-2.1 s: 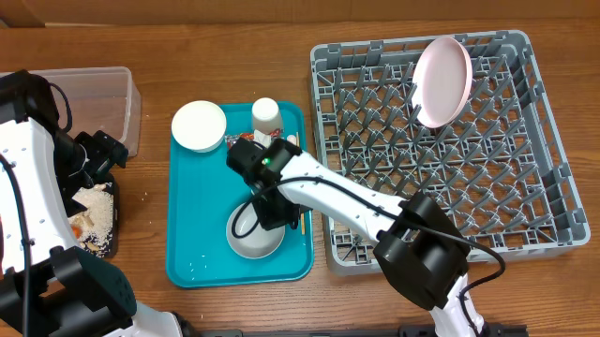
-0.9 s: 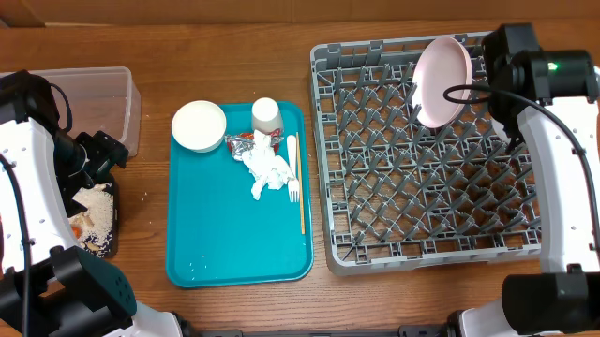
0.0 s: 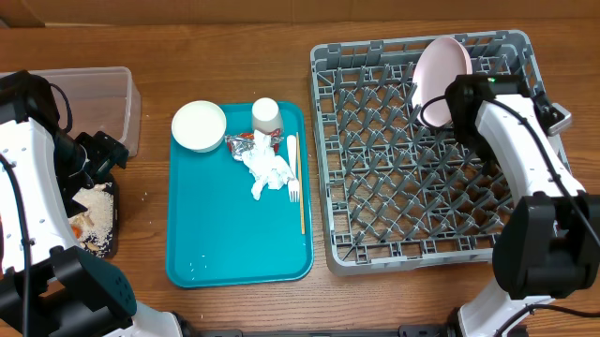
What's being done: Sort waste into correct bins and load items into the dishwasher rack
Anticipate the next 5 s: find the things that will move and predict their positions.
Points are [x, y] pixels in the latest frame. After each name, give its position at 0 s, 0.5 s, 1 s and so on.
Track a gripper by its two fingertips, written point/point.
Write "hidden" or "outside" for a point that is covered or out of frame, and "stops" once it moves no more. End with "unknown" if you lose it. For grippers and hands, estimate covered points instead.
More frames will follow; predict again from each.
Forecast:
grey bowl: hidden [525, 146] [521, 148] [524, 150] [522, 151] [515, 154] [527, 155] [524, 156] [500, 159] [477, 168] [473, 167]
robot's right gripper: [546, 164]/[546, 165] [526, 164]/[526, 164] [534, 163]/[534, 164] [537, 170]/[537, 170] [534, 170]/[535, 171] [520, 172]/[521, 173] [542, 172]/[542, 172] [539, 173]/[539, 174] [494, 172]/[513, 185] [440, 130]/[484, 160] [355, 95]/[401, 119]

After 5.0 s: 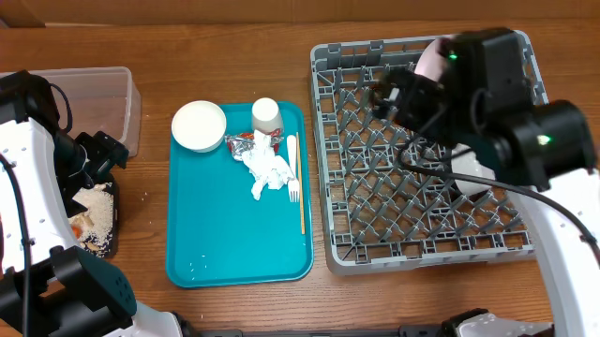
robot's left gripper: [88, 210]/[123, 169] [88, 210]/[123, 169] [88, 210]/[123, 169] [86, 201]/[120, 160] [112, 177]/[140, 135] [161, 112]/[209, 104] [182, 124]/[224, 135] [182, 140]/[213, 152] [187, 136]/[212, 150] [198, 135]/[218, 149] [208, 149]/[212, 151]
robot's right gripper: [364, 94]/[410, 120] [289, 115]/[335, 129] stops

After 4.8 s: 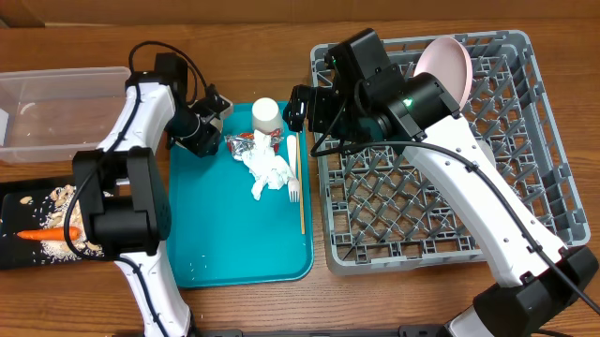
white bowl: [197, 127] [186, 143] [191, 159] [218, 178] [242, 199] [236, 220] [245, 232] stops
robot's left gripper: [204, 144]/[215, 151] [209, 156]/[211, 156] [213, 163]/[213, 163] [247, 183]/[247, 183] [269, 204]/[270, 204] [258, 223]/[260, 223] [249, 228]/[261, 230] [183, 193]/[230, 183] [160, 190]/[205, 170] [134, 193]/[174, 161] [133, 193]/[172, 161]
robot's right gripper: [289, 116]/[336, 130] [289, 116]/[336, 130] [289, 116]/[336, 130] [289, 116]/[336, 130] [293, 119]/[340, 133] [292, 116]/[338, 130] [292, 116]/[338, 130] [292, 116]/[338, 130] [285, 129]/[330, 143] [272, 187]/[318, 190] [259, 226]/[297, 223]

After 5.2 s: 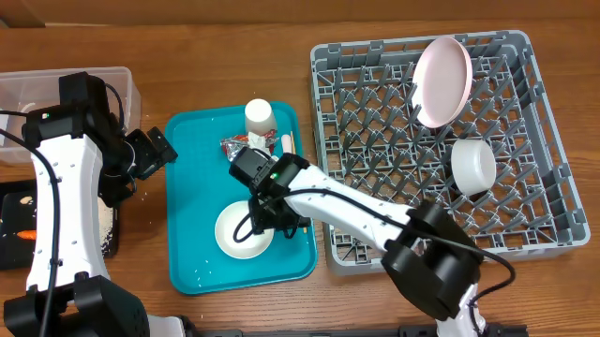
white bowl: [245, 229] [251, 229] [287, 175] hidden hidden hidden hidden [541, 84] hidden [504, 112] [503, 114]
robot's right gripper: [267, 226]/[295, 224] [285, 229]/[285, 229] [304, 191]/[304, 191] [541, 129]/[541, 130] outside [589, 64]/[590, 64] [584, 77]/[584, 77] [562, 94]/[565, 96] [523, 93]/[544, 101] [538, 29]/[572, 56] [488, 34]/[519, 63]

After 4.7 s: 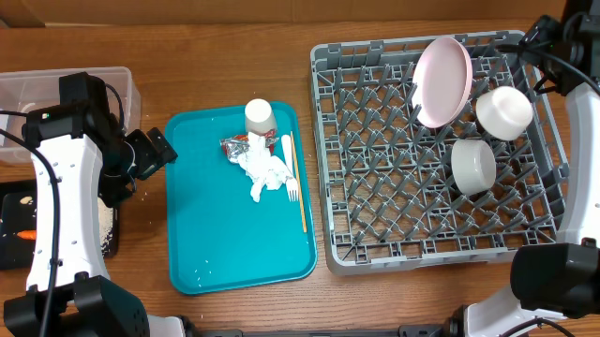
robot's left gripper: [132, 194]/[172, 161] [132, 194]/[172, 161] [132, 194]/[172, 161] [132, 194]/[172, 161] [132, 194]/[172, 161] [132, 194]/[172, 161] [132, 194]/[172, 161] [132, 194]/[172, 161] [131, 183]/[170, 151] [206, 159]/[245, 137] [238, 169]/[283, 160]
robot's right gripper: [536, 43]/[573, 72] [439, 40]/[471, 66] [302, 112]/[346, 111] [259, 146]/[303, 140] [246, 159]/[291, 150] [242, 157]/[287, 150] [248, 149]/[294, 144] [388, 54]/[446, 69] [441, 46]/[496, 70] stops

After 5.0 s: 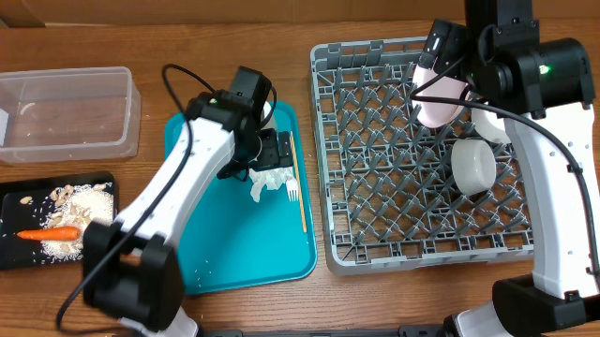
crumpled white napkin: [263, 167] [263, 168] [262, 170] [258, 167] [238, 139] [114, 95] [77, 120] stops
robot's left gripper: [238, 169]/[283, 160] [246, 179]/[288, 171] [257, 179]/[272, 176] [259, 180]/[259, 180] [236, 144]/[237, 143] [112, 101]/[113, 100] [21, 122]/[57, 86] [59, 118]/[91, 83] [182, 119]/[224, 107] [213, 149]/[250, 140] [217, 164]/[250, 147]

